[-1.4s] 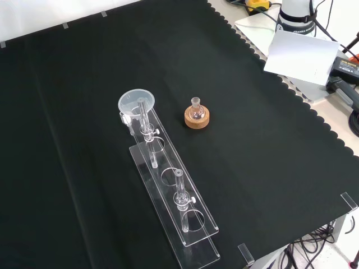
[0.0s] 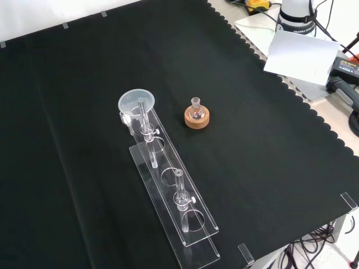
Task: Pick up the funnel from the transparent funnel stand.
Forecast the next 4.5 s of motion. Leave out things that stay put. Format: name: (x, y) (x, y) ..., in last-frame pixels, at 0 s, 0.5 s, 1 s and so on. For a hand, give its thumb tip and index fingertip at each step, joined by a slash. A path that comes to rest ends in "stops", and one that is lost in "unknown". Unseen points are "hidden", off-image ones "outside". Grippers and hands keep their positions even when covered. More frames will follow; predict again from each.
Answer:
five-fingered robot hand: outside outside (167, 34)/(119, 24) (161, 60)/(110, 51) (160, 86)/(105, 81) (160, 102)/(104, 101) (160, 109)/(106, 109) (160, 112)/(107, 114) (159, 115)/(110, 117) (161, 114)/(116, 115)

